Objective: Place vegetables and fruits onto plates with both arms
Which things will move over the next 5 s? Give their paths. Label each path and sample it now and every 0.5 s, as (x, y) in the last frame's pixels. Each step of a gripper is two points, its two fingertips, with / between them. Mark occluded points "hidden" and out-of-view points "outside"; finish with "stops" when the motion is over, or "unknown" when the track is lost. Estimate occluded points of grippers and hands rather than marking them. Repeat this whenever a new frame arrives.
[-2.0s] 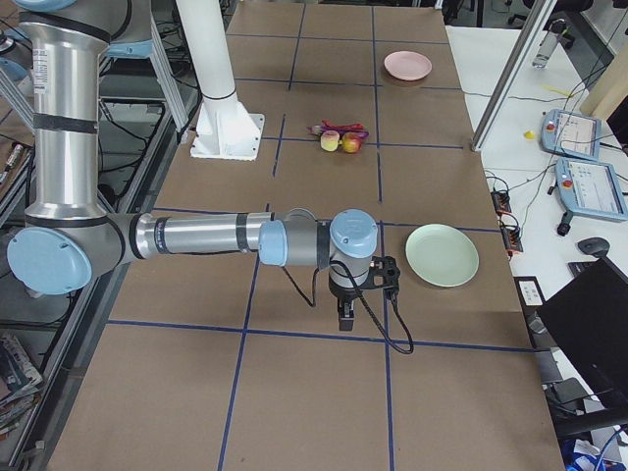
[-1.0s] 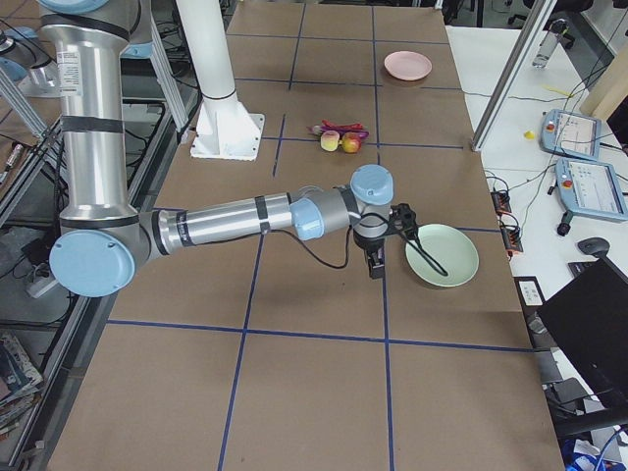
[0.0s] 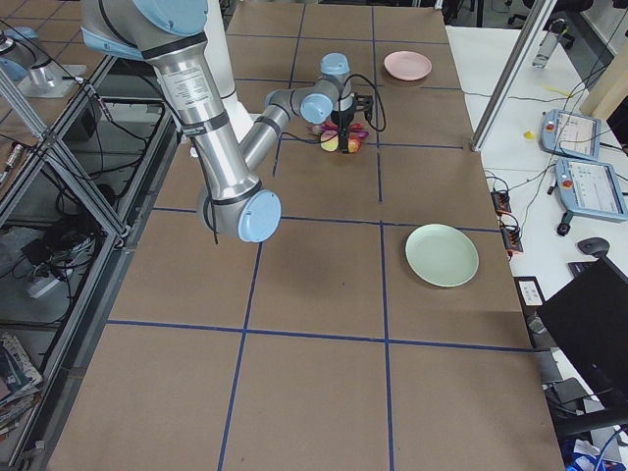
yellow-pink peach: (330, 140) (330, 140) (330, 140) (334, 136) (341, 131) (354, 137) (395, 184) (435, 230) (431, 256) (430, 258) hidden
robot's right gripper: (350, 138)/(349, 157) (337, 124)/(334, 139) (338, 127)/(335, 140) (334, 134)/(332, 146) (334, 128)/(333, 138) (364, 126)/(365, 138) (415, 173)/(423, 188) (435, 230)/(445, 247) (431, 248)/(441, 265) (431, 241)/(441, 263) (441, 233)/(448, 258)

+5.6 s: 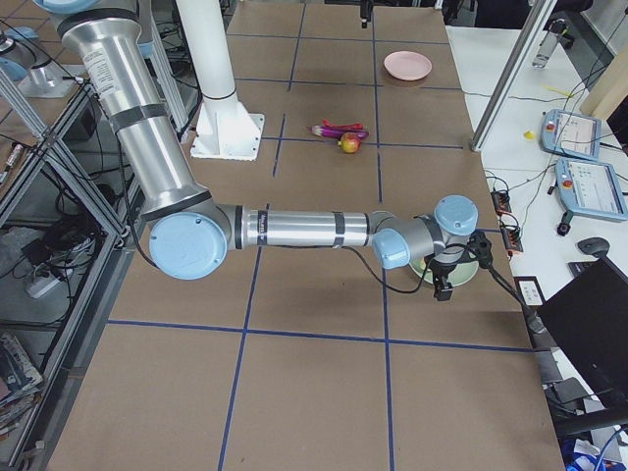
purple eggplant: (339, 132) (339, 132) (339, 132) (339, 132) (340, 132) (342, 132) (364, 107) (386, 79) (396, 69) (406, 60) (411, 57)
robot's left gripper: (368, 18)/(364, 25) (350, 67)/(347, 75) (343, 106)/(341, 118) (337, 121)/(336, 134) (333, 130)/(332, 141) (333, 133)/(333, 139) (350, 110)/(350, 115) (383, 78)/(384, 82) (407, 50)/(407, 53) (406, 54)/(405, 58) (403, 51)/(400, 59)
robot's right gripper: (432, 261)/(440, 291) (412, 283)/(420, 315) (409, 285)/(417, 317) (408, 285)/(416, 317) (408, 285)/(416, 318) (408, 285)/(416, 317) (409, 285)/(417, 317) (408, 285)/(416, 317) (408, 283)/(416, 315) (409, 273)/(416, 305) (405, 236)/(410, 265)

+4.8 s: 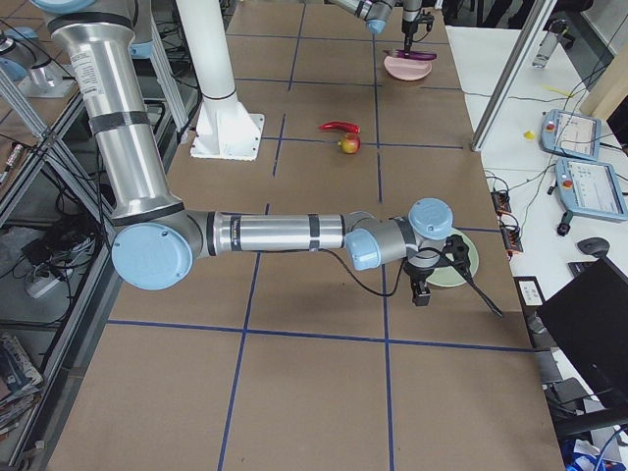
red-yellow pomegranate: (350, 143) (350, 143) (350, 143) (350, 143) (350, 143) (352, 140) (355, 136) (372, 152) (401, 186) (430, 219) (436, 229)
robot's left gripper: (404, 54)/(403, 60) (401, 45)/(399, 54) (399, 43)/(397, 51) (399, 43)/(397, 51) (399, 43)/(397, 51) (398, 43)/(396, 51) (399, 43)/(396, 51) (397, 53)/(396, 61) (397, 59)/(397, 66) (395, 63)/(395, 70) (393, 66)/(393, 73)
robot's right gripper: (409, 261)/(415, 291) (397, 197)/(399, 223) (373, 143)/(374, 163) (357, 126)/(358, 142) (351, 128)/(353, 143) (348, 137)/(350, 150) (355, 126)/(357, 137) (396, 126)/(399, 138) (437, 177)/(445, 192) (436, 213)/(444, 229) (428, 222)/(439, 243)

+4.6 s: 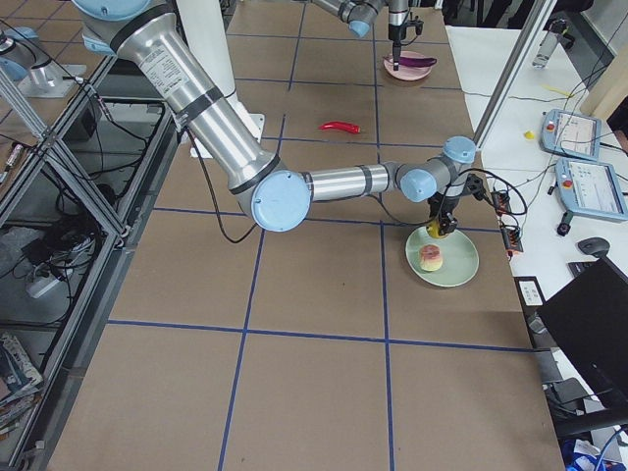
red chili pepper: (341, 127) (341, 127) (341, 127) (341, 127) (341, 127) (341, 127) (353, 112) (366, 96) (378, 81) (391, 71) (398, 66)
robot's left gripper: (394, 64)/(394, 72) (393, 66)/(393, 73) (394, 67)/(394, 76) (384, 87)/(385, 97) (366, 111)/(364, 122) (353, 123)/(351, 133) (351, 127)/(350, 131) (367, 103)/(367, 107) (398, 68)/(397, 71) (405, 65)/(404, 69) (409, 57)/(406, 66)
robot's right gripper: (433, 217)/(441, 233) (430, 220)/(441, 241) (442, 207)/(452, 230) (425, 242)/(433, 271) (363, 283)/(366, 315) (349, 286)/(351, 319) (349, 286)/(350, 319) stops

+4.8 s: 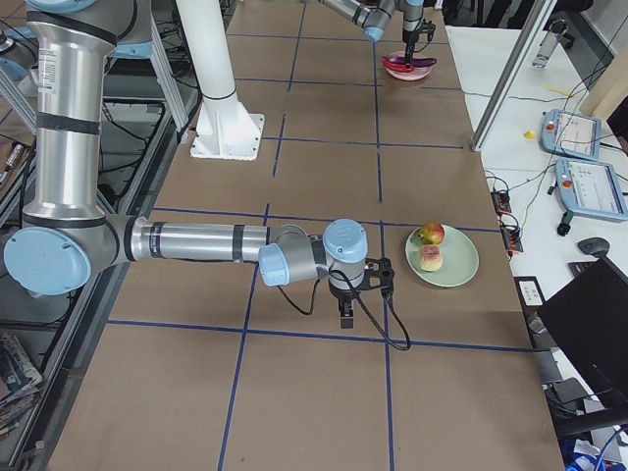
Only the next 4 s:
robot's left gripper: (407, 63)/(405, 69) (408, 46)/(406, 55) (402, 14)/(398, 22) outside outside outside stops
robot's right gripper: (345, 288)/(347, 321) (343, 291)/(344, 323) (339, 292)/(342, 325) (336, 293)/(340, 326) (332, 290)/(335, 324) stops

